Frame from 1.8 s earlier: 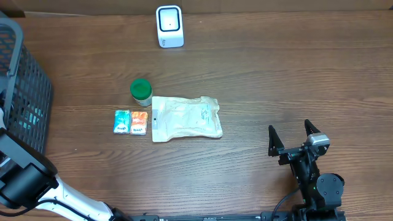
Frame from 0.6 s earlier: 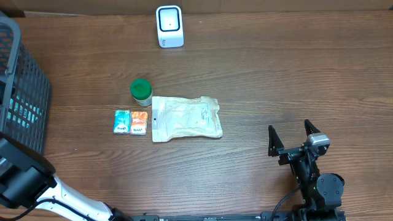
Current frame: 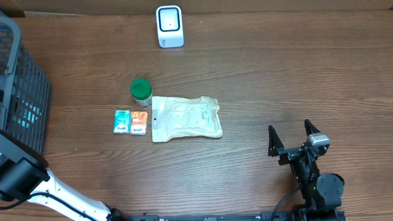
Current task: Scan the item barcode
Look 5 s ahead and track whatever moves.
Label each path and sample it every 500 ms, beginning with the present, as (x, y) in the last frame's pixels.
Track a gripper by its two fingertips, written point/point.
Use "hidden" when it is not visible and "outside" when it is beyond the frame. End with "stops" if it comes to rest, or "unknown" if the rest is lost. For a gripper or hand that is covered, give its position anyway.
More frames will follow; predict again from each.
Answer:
teal wipes packet: hidden hidden hidden hidden (57, 62) (88, 91) (114, 112) (121, 116) (125, 120) (118, 118) (118, 118)
small blue tissue pack: (122, 122) (122, 122) (122, 122) (122, 122) (122, 122) (122, 122) (125, 121) (131, 121) (136, 122) stops
small orange tissue pack: (139, 123) (139, 123) (139, 123) (139, 123) (139, 123) (139, 123) (141, 123) (146, 123) (152, 123) stops
robot's left gripper: (8, 122)/(18, 104) (12, 126)/(23, 107) (18, 116)/(19, 113) (3, 112)/(4, 110) outside (98, 94)/(99, 94) (110, 113)/(111, 113) (120, 113)/(123, 112) (112, 121)/(138, 112) (98, 93)/(127, 83) (29, 69)/(62, 50)

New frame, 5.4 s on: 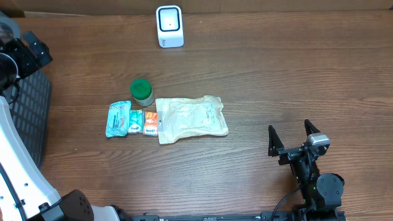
cream and brown snack pouch: (191, 119) (191, 119) (191, 119) (191, 119) (191, 119) (191, 119) (191, 119) (191, 119) (191, 119) (190, 114) (189, 107)
robot's left gripper: (14, 70)/(46, 48) outside/(15, 63) outside/(13, 65) stops
robot's right gripper: (271, 127)/(303, 121) (271, 127)/(303, 121) (271, 127)/(303, 121) (271, 127)/(303, 121) (265, 130)/(294, 118) (256, 129)/(281, 111) (239, 120)/(260, 120) (211, 110)/(225, 115) (184, 132)/(201, 140) (188, 125)/(200, 132) (208, 97)/(221, 102)

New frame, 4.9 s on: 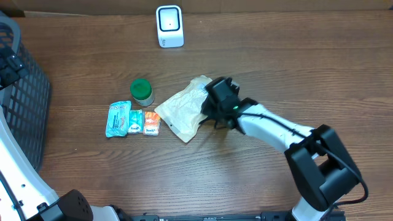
cream and brown snack pouch: (189, 107) (190, 107) (187, 106) (203, 106) (220, 105) (234, 105) (235, 105) (237, 105) (239, 103) (238, 104) (192, 87)
robot's right gripper: (205, 107)/(216, 112) (210, 99)/(224, 107) (190, 104)/(203, 111) (198, 109)/(198, 109) (230, 93)/(231, 93) (215, 102)/(227, 97) (209, 117)/(225, 107) (213, 115)/(228, 104) (224, 110)/(232, 104) (231, 108)/(231, 108) (185, 85)/(185, 85)

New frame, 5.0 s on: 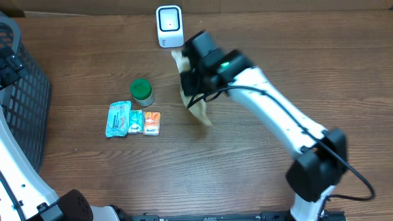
cream and brown snack pouch: (192, 87) (196, 101) (206, 110) (206, 110) (206, 110) (206, 110) (206, 110) (206, 110) (206, 110) (210, 112) (215, 114)
robot's left gripper: outside/(13, 65) outside/(13, 65) outside/(13, 65) outside/(13, 65) outside/(13, 65) (9, 71)/(41, 49) (152, 58)/(152, 58) (195, 93)/(195, 93) (197, 101)/(197, 101) (193, 104)/(193, 104) (201, 109)/(201, 109)
robot's right gripper: (185, 85)/(185, 85) (194, 94)/(194, 94) (218, 101)/(227, 106) (223, 101)/(235, 106) (224, 104)/(237, 108) (224, 106)/(238, 111) stops

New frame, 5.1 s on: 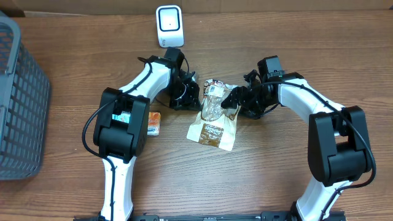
cream and brown snack pouch: (216, 114) (216, 114) (215, 113) (211, 113) (207, 112) (204, 112) (203, 114) (200, 105) (197, 93) (195, 71) (196, 34)
robot's left gripper: (201, 108)/(201, 108) (212, 96)/(212, 96) (214, 106)/(214, 106) (211, 109)/(211, 109) (208, 108)/(208, 108) (205, 101)/(205, 101) (169, 70)/(169, 70) (145, 62)/(145, 62) (75, 69)/(76, 69) (50, 78)/(81, 70) (48, 73)/(80, 66)
robot's right gripper: (223, 106)/(236, 113) (223, 106)/(236, 113) (225, 108)/(237, 114) (223, 103)/(235, 110) (207, 115)/(214, 119) (207, 117)/(209, 118) (211, 123)/(212, 123) (207, 89)/(207, 89) (202, 90)/(202, 90) (200, 77)/(200, 77) (202, 10)/(202, 10)

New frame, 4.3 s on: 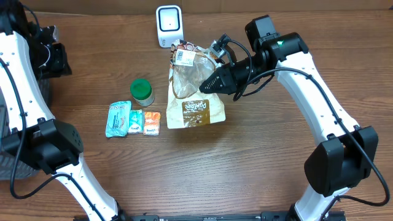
cream and brown snack pouch: (195, 86) (196, 48) (196, 11) (189, 18) (185, 20) (189, 10) (214, 27) (259, 53) (288, 88) (291, 102) (291, 100)
robot's left gripper: (63, 75)/(72, 72) (48, 73)/(80, 66) stops
robot's right gripper: (202, 90)/(202, 90) (202, 32)/(202, 32) (202, 10)/(202, 10) (195, 17)/(195, 17) (195, 23)/(195, 23) (199, 17)/(199, 17) (214, 24)/(214, 24) (269, 57)/(269, 57) (294, 97)/(295, 98) (290, 86)/(308, 99) (219, 87)/(234, 90)

